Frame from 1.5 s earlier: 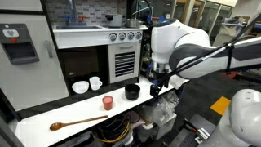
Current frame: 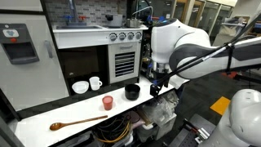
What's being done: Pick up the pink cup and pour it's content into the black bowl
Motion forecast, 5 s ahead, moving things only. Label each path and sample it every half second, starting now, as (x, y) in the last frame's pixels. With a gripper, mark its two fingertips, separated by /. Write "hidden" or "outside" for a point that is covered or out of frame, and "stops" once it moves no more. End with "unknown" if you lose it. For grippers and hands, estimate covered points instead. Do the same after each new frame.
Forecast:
gripper: (165, 86)/(156, 97) (146, 78)/(140, 88) (128, 79)/(125, 91) (117, 79)/(116, 92) (110, 86)/(109, 98) (107, 87)/(106, 99) (107, 87)/(106, 99) (107, 87)/(106, 99) (105, 84)/(106, 96) (101, 89)/(103, 100) (100, 94)/(102, 105)

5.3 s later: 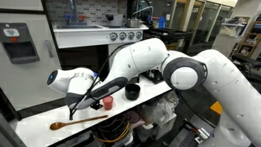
gripper: (98, 95)/(101, 106) (99, 97)/(103, 107) (101, 98)/(106, 107) (103, 99)/(108, 108) (104, 98)/(109, 106) (104, 96)/(111, 104) (106, 97)/(112, 105) stops

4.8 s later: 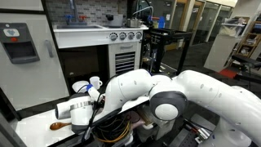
pink cup: (108, 103) (108, 103) (108, 103) (108, 99) (110, 93) (111, 87) (115, 85) (120, 85) (126, 85) stops
gripper: (107, 97)/(114, 104) (109, 98)/(114, 103) (108, 98)/(114, 103) (106, 92)/(111, 98) (106, 85)/(109, 92) (109, 82)/(112, 89) (116, 82)/(118, 88) (122, 82)/(124, 88) (126, 82)/(129, 88) (126, 83)/(128, 89) (125, 84)/(127, 90)

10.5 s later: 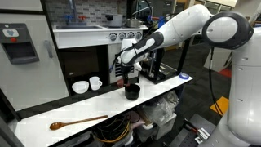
pink cup: (124, 83) (124, 84) (125, 85) (126, 85) (127, 85) (127, 84) (127, 84) (127, 84) stops
gripper: (124, 82)/(125, 86) (124, 83)/(126, 88) (124, 84)/(127, 88) (125, 85)/(129, 89) (126, 85)/(130, 89) (125, 84)/(130, 88) (126, 84)/(130, 88) (126, 84)/(130, 89) (126, 84)/(130, 88) (128, 83)/(132, 88) (128, 83)/(133, 87)

